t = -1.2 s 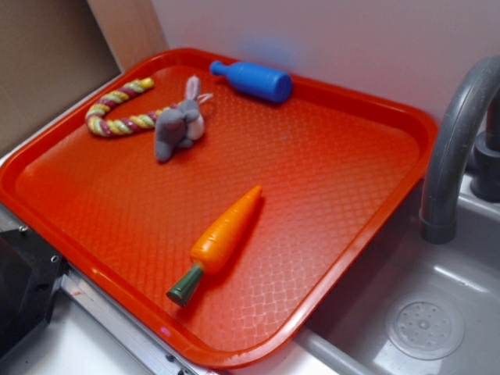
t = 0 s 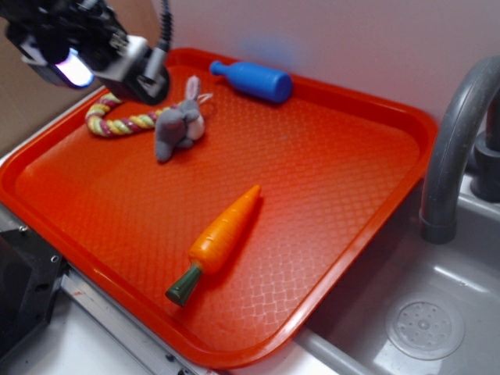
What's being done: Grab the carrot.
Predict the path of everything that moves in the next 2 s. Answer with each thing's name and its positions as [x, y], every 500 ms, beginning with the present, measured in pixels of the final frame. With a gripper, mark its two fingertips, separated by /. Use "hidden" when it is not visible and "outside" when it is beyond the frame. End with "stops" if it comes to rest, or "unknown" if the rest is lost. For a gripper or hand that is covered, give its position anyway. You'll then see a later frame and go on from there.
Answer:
orange toy carrot: [217, 243] [214, 241] [215, 240] [224, 242] [233, 244]
black robot gripper: [76, 80]/[134, 95] [137, 166]/[193, 188] [177, 228]/[229, 254] [184, 255]/[228, 280] [192, 281]/[228, 305]

